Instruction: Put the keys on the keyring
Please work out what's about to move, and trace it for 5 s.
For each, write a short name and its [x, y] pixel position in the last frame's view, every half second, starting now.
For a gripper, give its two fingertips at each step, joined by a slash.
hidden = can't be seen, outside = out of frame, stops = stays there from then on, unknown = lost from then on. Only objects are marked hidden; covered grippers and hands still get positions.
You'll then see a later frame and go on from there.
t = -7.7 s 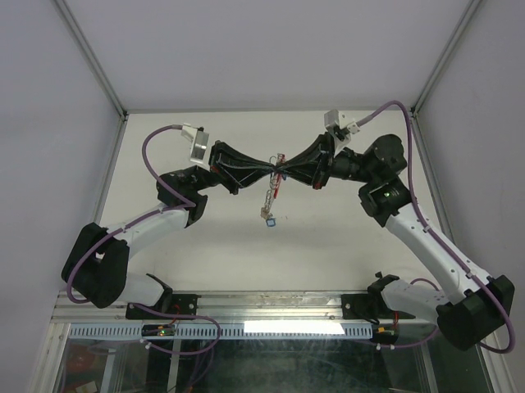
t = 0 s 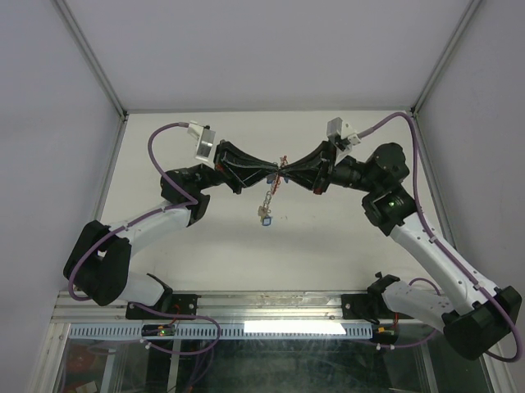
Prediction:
red-handled metal keyring holder with keys: [274, 187] [278, 189] [283, 191] [285, 192] [285, 192] [285, 194] [284, 194] [284, 194] [284, 194] [292, 193] [295, 194]
blue-tagged key: [272, 178] [274, 180] [276, 183] [279, 186] [279, 188] [278, 188] [278, 186] [278, 185] [279, 186] [287, 184] [291, 185]
robot's left gripper: [278, 167]/[278, 168] [277, 162]/[276, 171] [254, 150]/[259, 159] [210, 169]/[224, 168] [181, 175]/[195, 172] [182, 174]/[192, 173] [184, 173]/[190, 174] [186, 173]/[187, 174] [198, 162]/[198, 162] [232, 154]/[233, 154] [247, 146]/[248, 147]
robot's right gripper: [278, 171]/[278, 171] [283, 170]/[283, 170] [288, 170]/[288, 170] [289, 173]/[289, 173] [289, 175]/[289, 175] [289, 176]/[289, 176] [287, 176]/[287, 176] [286, 175]/[286, 175] [287, 177]/[287, 177] [296, 173]/[296, 173] [300, 178]/[300, 178]

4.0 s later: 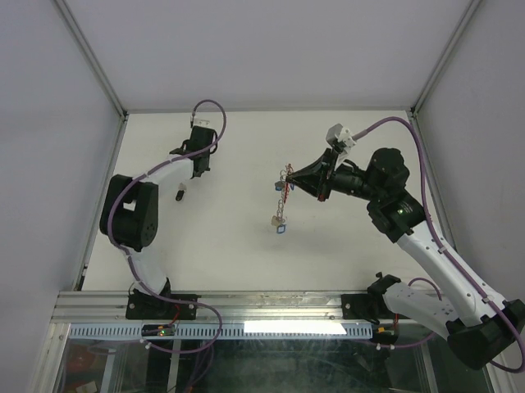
red-handled metal keyring holder with keys: [284, 194] [291, 193] [295, 194] [291, 199] [287, 198] [284, 190] [277, 184] [272, 178] stops
green-tagged key: hidden hidden [247, 160] [250, 170] [257, 180] [263, 188] [265, 182] [267, 175] [266, 171] [266, 166] [265, 165]
blue-tagged key: [279, 186] [287, 184] [291, 185] [286, 185] [281, 189] [280, 188] hidden hidden hidden hidden hidden
robot's left gripper: [195, 166]/[196, 166] [227, 151]/[228, 152] [247, 147]/[247, 147] [246, 157]/[246, 157] [254, 170]/[254, 171] [264, 182]/[264, 183] [268, 176]/[268, 177] [264, 169]/[264, 170] [262, 163]/[262, 164] [264, 157]/[264, 158] [263, 154]/[263, 155]
robot's right gripper: [287, 177]/[287, 177] [295, 173]/[295, 173] [300, 177]/[300, 177] [296, 175]/[296, 175] [290, 181]/[290, 181] [289, 177]/[289, 177] [268, 180]/[268, 180] [270, 165]/[270, 165] [276, 159]/[276, 159] [274, 157]/[274, 157] [273, 156]/[273, 156]

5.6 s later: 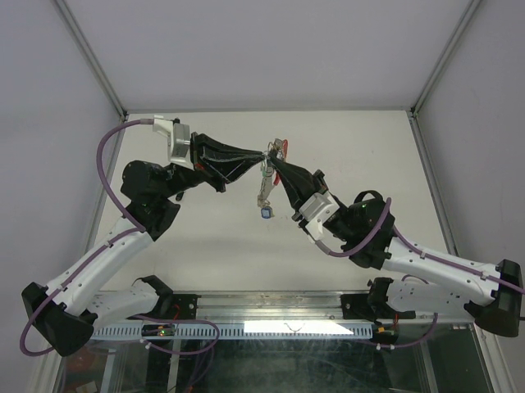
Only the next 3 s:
robot's right gripper: [269, 157]/[269, 157] [269, 157]/[269, 157] [270, 157]/[270, 157] [273, 156]/[273, 156] [274, 156]/[274, 156] [277, 153]/[277, 153] [278, 151]/[278, 151]

